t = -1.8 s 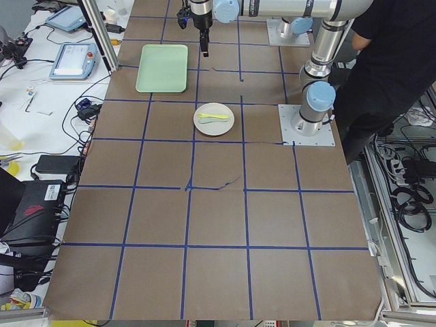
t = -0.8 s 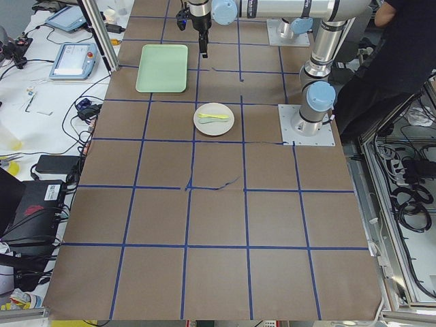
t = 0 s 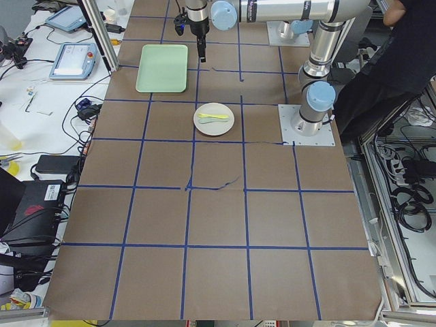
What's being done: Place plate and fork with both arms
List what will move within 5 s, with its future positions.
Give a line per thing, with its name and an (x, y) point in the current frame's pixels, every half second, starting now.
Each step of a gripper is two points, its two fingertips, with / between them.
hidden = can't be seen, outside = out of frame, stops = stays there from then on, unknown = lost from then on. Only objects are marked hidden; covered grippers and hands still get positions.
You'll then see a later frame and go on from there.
round white plate: (214, 119) (214, 119) (214, 119) (214, 119) (214, 119) (210, 117) (204, 113) (200, 110) hidden hidden (161, 63)
yellow plastic fork: (213, 116) (213, 116) (213, 116) (213, 116) (213, 116) (210, 114) (203, 110) (199, 107) hidden hidden hidden
robot's left gripper: (203, 63)/(203, 49) (198, 96)/(197, 80) (206, 131)/(205, 114) (212, 138)/(211, 124) (214, 140)/(214, 128) (214, 137)/(214, 133) (207, 132)/(207, 132) (191, 117)/(191, 116) (167, 87)/(167, 87) (160, 77)/(160, 77) (163, 76)/(163, 76)

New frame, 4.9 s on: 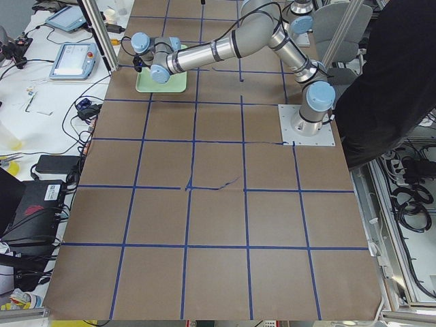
robot's left gripper: (163, 76)/(163, 76) (164, 75)/(164, 74) (161, 77)/(162, 65) (168, 83)/(169, 69) (175, 89)/(176, 76) stops
robot's right gripper: (203, 5)/outside (202, 5)/outside (188, 13)/(190, 4) (167, 35)/(169, 26) (161, 50)/(163, 47) (163, 59)/(164, 56) (165, 63)/(166, 60) (166, 64)/(167, 61) (166, 62)/(166, 61) (162, 52)/(162, 50) (164, 46)/(165, 45)

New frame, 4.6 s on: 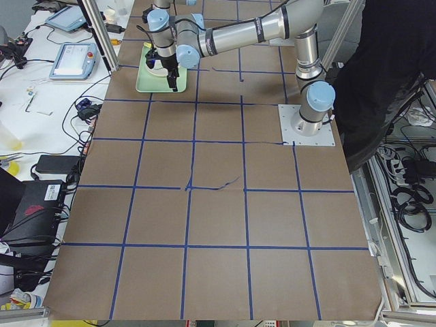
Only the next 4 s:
yellow plastic fork: (159, 46) hidden hidden hidden hidden (168, 52) stops
robot's left gripper: (176, 92)/(177, 78) (175, 91)/(176, 78) (176, 91)/(177, 77) (175, 88)/(176, 75) (183, 79)/(183, 66) (194, 63)/(193, 50) (197, 60)/(197, 47) (197, 67)/(195, 54) (200, 68)/(198, 55)
robot's right gripper: (161, 49)/(162, 48) (166, 47)/(166, 45) (170, 52)/(170, 50) (170, 48)/(171, 40) (181, 24)/(182, 14) (197, 10)/(197, 0) (204, 5)/outside (207, 1)/outside outside

